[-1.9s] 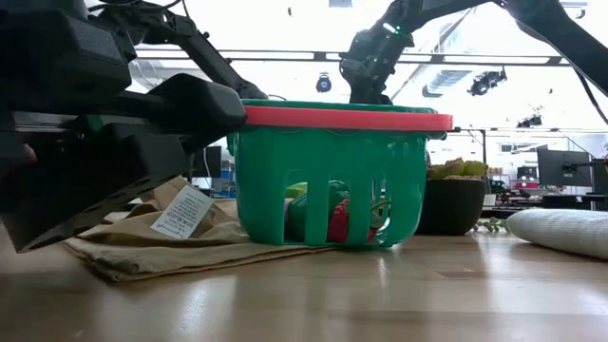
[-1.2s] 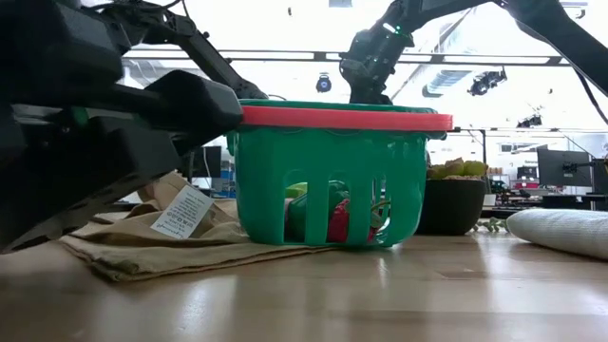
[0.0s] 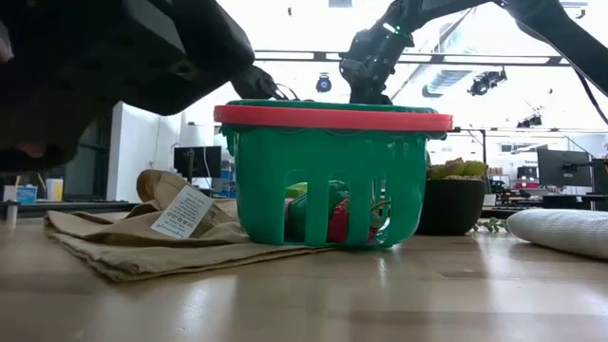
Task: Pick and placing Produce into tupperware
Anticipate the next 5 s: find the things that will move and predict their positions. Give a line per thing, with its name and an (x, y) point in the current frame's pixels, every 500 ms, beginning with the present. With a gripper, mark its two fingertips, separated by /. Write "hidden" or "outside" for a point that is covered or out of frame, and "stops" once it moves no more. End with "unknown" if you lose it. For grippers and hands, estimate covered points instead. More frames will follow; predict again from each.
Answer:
robot's left gripper: (305, 193)/(303, 193) (302, 194)/(300, 194) (302, 194)/(300, 194) (309, 160)/(307, 160) (305, 144)/(303, 142) (310, 123)/(307, 120) (309, 110)/(306, 106) (314, 96)/(312, 90) (307, 85)/(304, 78) (300, 88)/(298, 81) (312, 83)/(312, 76)
robot's right gripper: (348, 115)/(352, 119) (348, 104)/(352, 108) (372, 100)/(376, 102) (383, 96)/(387, 98) (386, 97)/(391, 99) (387, 97)/(392, 100) (385, 97)/(390, 99) stops

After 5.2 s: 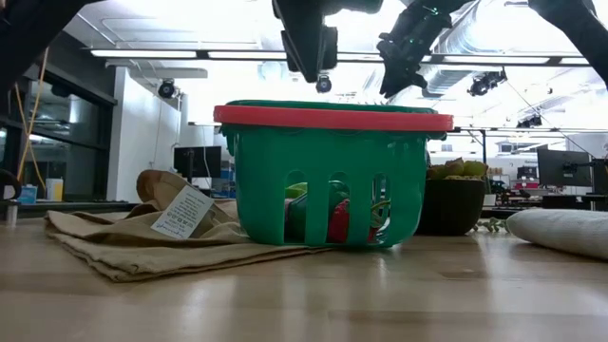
robot's left gripper: (312, 82)/(311, 75) (318, 28)/(318, 21) (292, 17)/(292, 12) outside (291, 38)/(290, 32) (291, 86)/(291, 79) (300, 84)/(299, 76) (298, 133)/(297, 126) (306, 132)/(305, 125) (310, 150)/(310, 143) (313, 148)/(313, 142)

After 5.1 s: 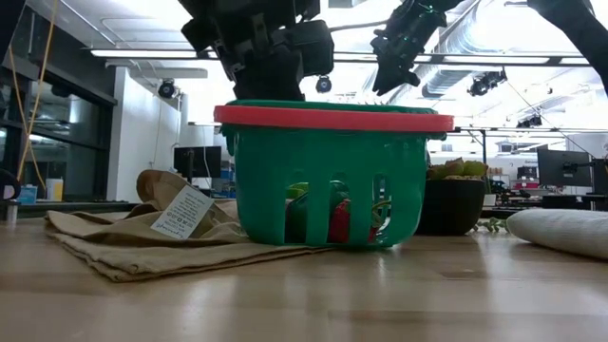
robot's left gripper: (315, 149)/(314, 141) (316, 151)/(316, 140) (352, 92)/(354, 81) (321, 81)/(323, 76) (262, 96)/(263, 95) (239, 96)/(240, 95) (225, 100)/(225, 99) (222, 133)/(222, 133) stops
robot's right gripper: (373, 90)/(377, 93) (373, 90)/(376, 93) (374, 90)/(377, 94) (373, 90)/(376, 93) (362, 80)/(365, 85) (347, 88)/(349, 93) (337, 105)/(339, 110) (335, 131)/(337, 135) (334, 150)/(335, 154) (336, 154)/(338, 157) (346, 154)/(350, 157)

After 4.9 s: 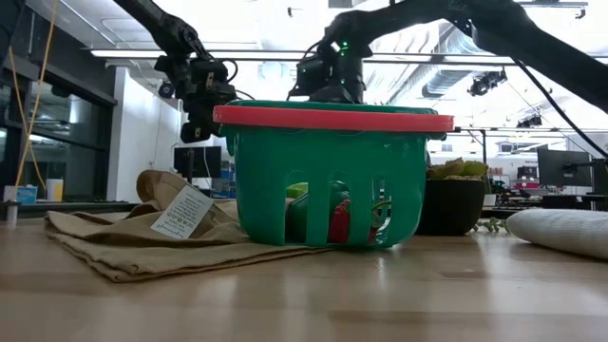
robot's right gripper: (346, 154)/(350, 157) (339, 151)/(346, 154) (341, 174)/(348, 175) (337, 190)/(345, 191) (335, 196)/(347, 198) (338, 209)/(350, 210) (336, 215)/(349, 216) stops

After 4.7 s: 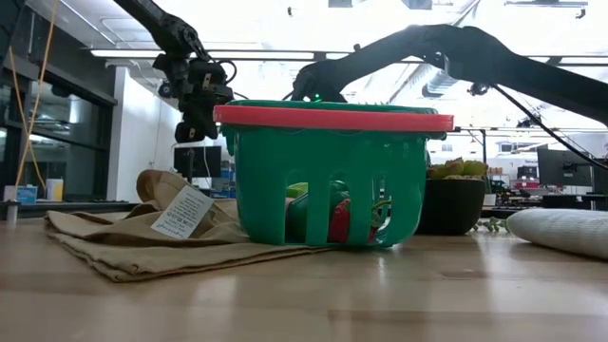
robot's left gripper: (215, 136)/(216, 135) (215, 136)/(215, 135) (215, 136)/(215, 135) (212, 143)/(212, 142) (208, 148)/(209, 147) stops
robot's right gripper: (342, 216)/(354, 215) (340, 216)/(352, 216) (342, 216)/(351, 216) (346, 215)/(354, 215) (336, 205)/(345, 207) (340, 207)/(352, 209) (342, 210)/(355, 211) (354, 222)/(366, 221) (357, 222)/(365, 221) (340, 203)/(349, 204) (347, 210)/(356, 211)

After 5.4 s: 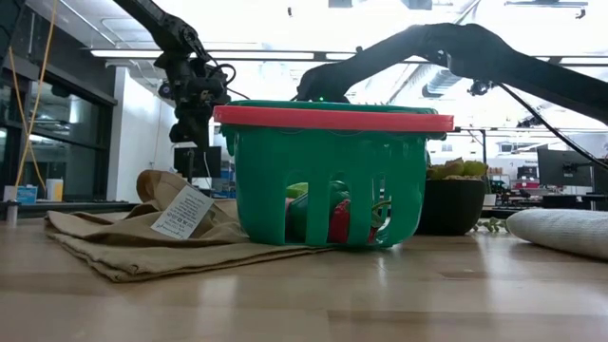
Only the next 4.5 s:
red toy fruit: hidden hidden hidden hidden hidden hidden hidden (311, 45) (323, 50) hidden
robot's left gripper: (206, 148)/(207, 148) (206, 148)/(207, 148) (206, 148)/(207, 148) (206, 148)/(207, 148) (207, 148)/(207, 148) (207, 148)/(207, 148) (207, 148)/(207, 148) (206, 148)/(207, 147) (202, 147)/(202, 147) (194, 146)/(194, 146)
robot's right gripper: (350, 216)/(359, 216) (350, 215)/(359, 216) (351, 215)/(360, 216) (353, 215)/(359, 216) (341, 202)/(346, 203) (324, 159)/(328, 161) (303, 93)/(306, 99) (315, 29)/(314, 42) (322, 51)/(321, 61) (285, 78)/(290, 84)

